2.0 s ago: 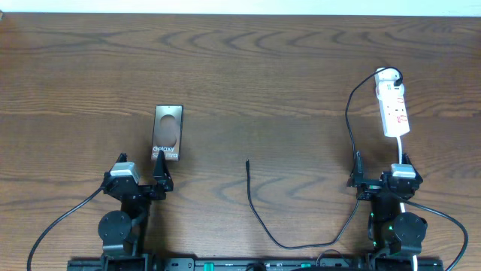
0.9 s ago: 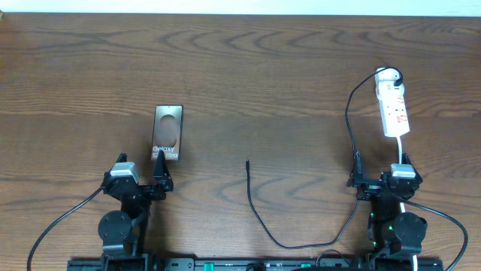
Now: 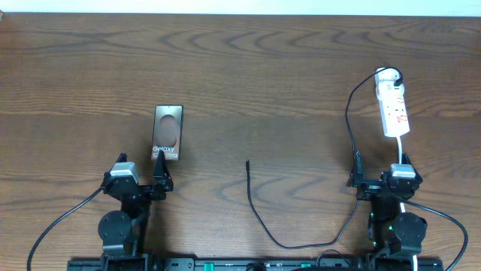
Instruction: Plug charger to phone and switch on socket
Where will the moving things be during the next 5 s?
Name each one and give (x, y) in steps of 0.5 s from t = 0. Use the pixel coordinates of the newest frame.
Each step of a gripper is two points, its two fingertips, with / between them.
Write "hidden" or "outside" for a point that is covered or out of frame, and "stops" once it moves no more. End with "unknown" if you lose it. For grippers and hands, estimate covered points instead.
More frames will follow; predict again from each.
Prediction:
robot's left gripper: (127, 155)/(162, 153) (127, 155)/(162, 153) (127, 155)/(162, 153) (127, 155)/(162, 153) (129, 154)/(164, 153) (129, 145)/(167, 150) (132, 116)/(168, 118) (144, 129)/(175, 128) (142, 129)/(178, 128) (135, 123)/(172, 123) (146, 123)/(182, 126)

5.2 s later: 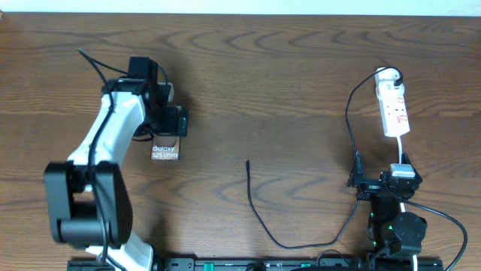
robot's left gripper: (150, 130)/(184, 131) (154, 138)/(186, 139) (150, 136)/(184, 138) (151, 138)/(184, 140) (149, 138)/(182, 140) (148, 139)/(181, 140) (149, 139)/(182, 140) (149, 139)/(181, 140) (150, 135)/(181, 136) stops

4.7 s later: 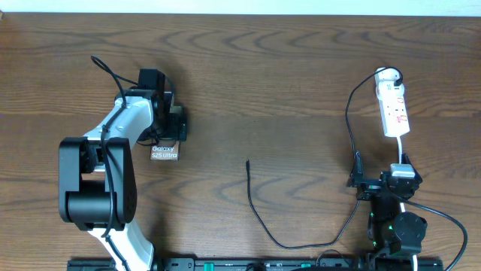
Galaxy smartphone: (166, 132) (165, 132) (165, 132) (165, 132) (165, 132) (165, 131) (166, 130) (168, 123) (190, 115) (210, 116) (215, 120)
robot's left gripper: (151, 135)/(180, 136) (152, 135)/(179, 136) (153, 135)/(178, 136) (154, 135)/(177, 136) (154, 135)/(177, 136) (154, 135)/(177, 136) (154, 135)/(177, 136) (156, 125)/(180, 125) (180, 119)/(201, 115) (206, 125)/(219, 107) (214, 129)/(220, 103)

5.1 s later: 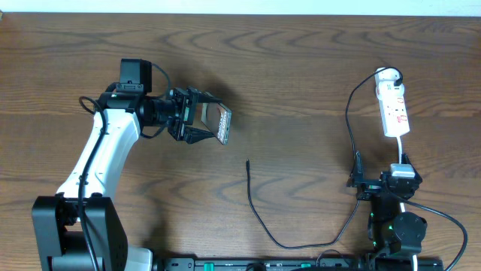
Galaxy smartphone: (215, 121) (218, 119) (219, 117) (219, 117) (211, 118) (182, 143) (176, 147) stops
robot's left gripper: (214, 129)/(220, 102) (219, 130)/(221, 101) (221, 130)/(222, 101) (221, 130)/(222, 101) (212, 131)/(215, 103) (179, 155)/(185, 130) (173, 159)/(180, 133) stops
robot's right gripper: (358, 153)/(401, 155) (358, 153)/(401, 155) (358, 153)/(401, 155) (358, 153)/(401, 155) (358, 153)/(401, 155) (358, 153)/(401, 155) (358, 153)/(401, 155) (358, 153)/(401, 155) (343, 153)/(386, 144) (324, 137)/(359, 114) (293, 109)/(303, 115)

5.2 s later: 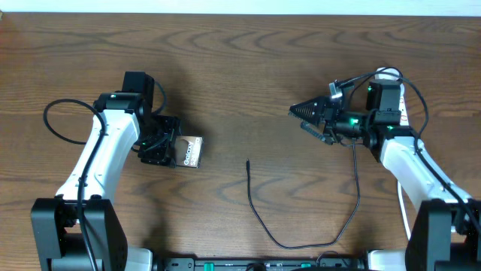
Galaxy smartphone: (175, 150) (175, 150) (179, 151) (196, 146) (208, 144) (213, 145) (216, 146) (216, 146) (216, 146) (216, 149) (219, 152)
robot's left gripper: (172, 162)/(179, 137) (172, 162)/(179, 137) (176, 163)/(184, 138) (196, 155)/(204, 130) (207, 155)/(214, 130) (214, 158)/(221, 132) (216, 158)/(222, 132) (218, 159)/(222, 132) (218, 159)/(221, 132) (218, 158)/(221, 132) (220, 145)/(220, 139)
robot's right gripper: (291, 109)/(301, 125) (251, 125)/(268, 137) (212, 145)/(236, 145) (213, 143)/(237, 143) (213, 143)/(237, 143) (213, 143)/(237, 143) (218, 143)/(233, 143) (216, 146)/(229, 146) (218, 146)/(226, 146) (222, 146)/(223, 146) (223, 151)/(223, 151)

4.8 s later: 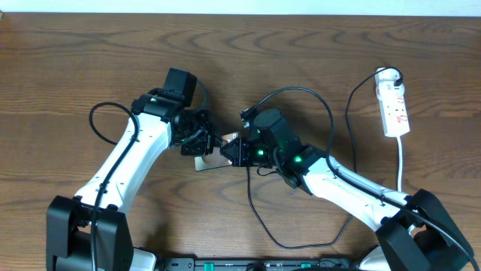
Galaxy smartphone: (216, 153) (223, 151) (250, 126) (250, 109) (240, 97) (229, 100) (223, 104) (222, 104) (219, 104) (216, 102) (215, 105)
robot's left gripper: (220, 143)/(220, 142) (216, 157)/(222, 125) (204, 139)/(214, 108) (210, 119)/(217, 92) (218, 110)/(215, 85) (217, 110)/(211, 85) (212, 106)/(206, 81) (209, 100)/(207, 87) stops
robot's right gripper: (223, 150)/(223, 150) (230, 148)/(230, 148) (256, 126)/(256, 126) (255, 102)/(255, 102) (251, 95)/(251, 96) (237, 100)/(237, 100) (228, 104)/(228, 105) (227, 105)/(227, 105) (224, 105)/(224, 106) (220, 103)/(220, 104) (220, 107)/(220, 108)

